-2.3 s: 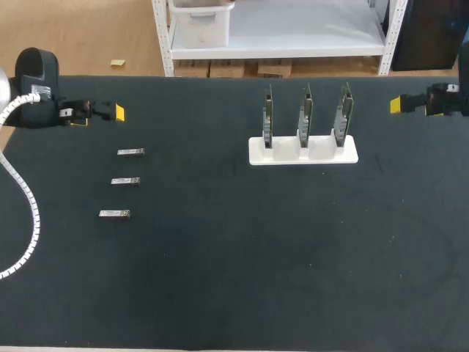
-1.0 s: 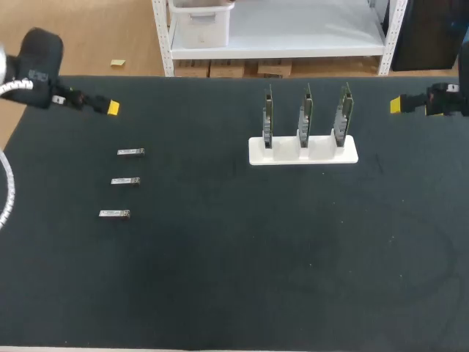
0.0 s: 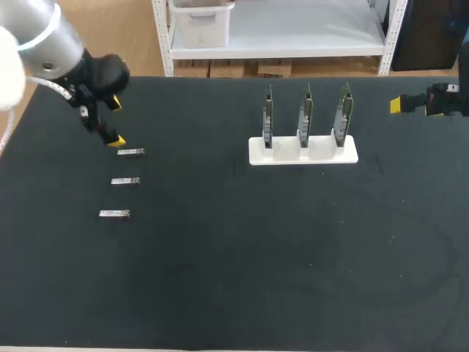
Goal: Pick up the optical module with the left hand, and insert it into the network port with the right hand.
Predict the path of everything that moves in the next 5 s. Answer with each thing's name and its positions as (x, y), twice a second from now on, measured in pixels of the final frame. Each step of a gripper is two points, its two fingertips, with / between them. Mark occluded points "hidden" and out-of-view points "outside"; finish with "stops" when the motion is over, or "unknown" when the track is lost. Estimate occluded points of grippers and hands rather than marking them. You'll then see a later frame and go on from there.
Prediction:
small silver optical module: (130, 152) (130, 152) (130, 152) (130, 152) (130, 152) (130, 152) (128, 108) (126, 64) (137, 29) (169, 7) (202, 5)
robot's left gripper: (116, 110)/(119, 142) (121, 128)/(114, 159) (122, 134)/(117, 162) (121, 139)/(118, 167) (122, 142)/(119, 170) (120, 151)/(119, 161) (120, 145)/(121, 148) (111, 86)/(113, 88) (130, 33)/(132, 35) (167, 16)/(169, 19) (201, 16)/(201, 20)

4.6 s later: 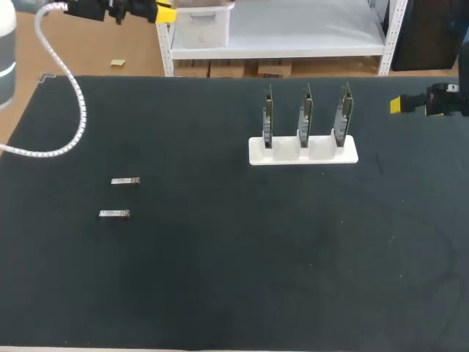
small silver optical module: (176, 2) (208, 5) (235, 15) (259, 28) (272, 44) (273, 59) (272, 64) (272, 69) stops
robot's left gripper: (174, 12)/(175, 15) (208, 19)/(208, 22) (240, 31)/(239, 34) (264, 45)/(264, 48) (273, 57)/(273, 60) (271, 74)/(271, 77) (271, 79)/(271, 82) (271, 84)/(271, 87) stops
robot's right gripper: (394, 110)/(427, 113) (394, 110)/(427, 113) (394, 110)/(427, 113) (394, 110)/(427, 113) (394, 110)/(427, 113) (394, 110)/(427, 113) (394, 110)/(427, 113) (394, 110)/(427, 113) (394, 110)/(427, 113) (392, 104)/(424, 103) (365, 75)/(392, 59)

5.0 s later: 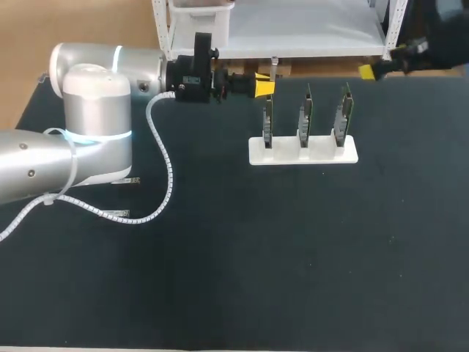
robot's right gripper: (365, 75)/(392, 59) (320, 77)/(333, 50) (305, 77)/(306, 52) (296, 75)/(291, 56) (284, 75)/(282, 55) (276, 79)/(274, 57) (272, 80)/(270, 58) (272, 79)/(270, 57) (273, 72)/(272, 62) (274, 69)/(273, 65) (275, 69)/(275, 65)

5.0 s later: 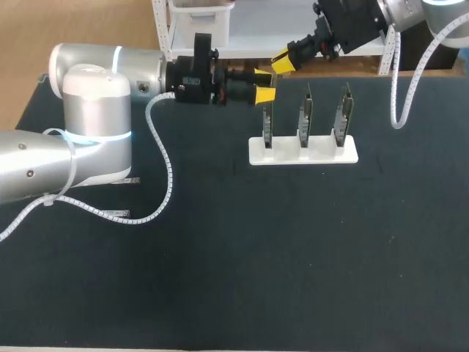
small silver optical module: (275, 73) (276, 75) (277, 76) (278, 76) (278, 76) (278, 76) (278, 77) (278, 77) (277, 78) (271, 81) (270, 84)
robot's left gripper: (271, 80)/(274, 93) (262, 79)/(266, 102) (253, 87)/(256, 113) (252, 92)/(255, 118) (254, 94)/(256, 120) (256, 98)/(257, 123) stops
robot's right gripper: (275, 69)/(275, 65) (276, 68)/(276, 65) (277, 69)/(277, 65) (278, 68)/(278, 65) (278, 69)/(278, 66) (279, 70)/(279, 66) (279, 71)/(279, 67) (279, 71)/(279, 68) (277, 71)/(277, 68) (272, 75)/(272, 71) (270, 79)/(270, 76)

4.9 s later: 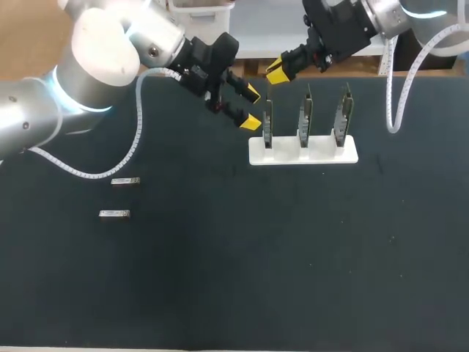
small silver optical module: (270, 84) (269, 84) (268, 83) (268, 86) (268, 88) (268, 96) (268, 99) stops
robot's right gripper: (270, 79)/(270, 76) (269, 78)/(269, 74) (267, 76)/(267, 72) (269, 78)/(269, 74) (269, 82)/(269, 78) (268, 85)/(268, 78) (269, 88)/(268, 70) (266, 83)/(265, 82) (265, 86)/(265, 86) (266, 89)/(266, 88) (268, 91)/(268, 91)

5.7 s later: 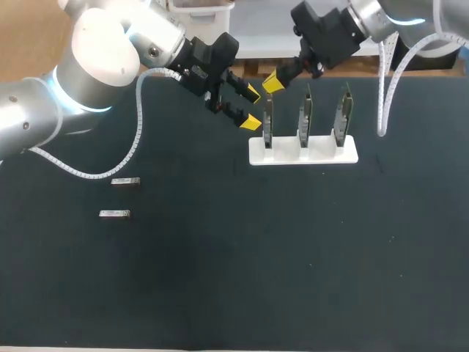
robot's left gripper: (257, 101)/(257, 125) (257, 101)/(257, 125) (257, 101)/(257, 125) (257, 101)/(257, 125) (257, 101)/(257, 125) (257, 101)/(257, 125) (257, 101)/(257, 125) (257, 101)/(257, 125) (253, 101)/(253, 127) (216, 106)/(216, 134) (156, 128)/(156, 160)
robot's right gripper: (267, 89)/(267, 89) (274, 74)/(274, 74) (303, 72)/(303, 72) (324, 80)/(324, 80) (325, 85)/(325, 85) (323, 86)/(323, 85) (324, 89)/(322, 82) (326, 98)/(320, 74) stops

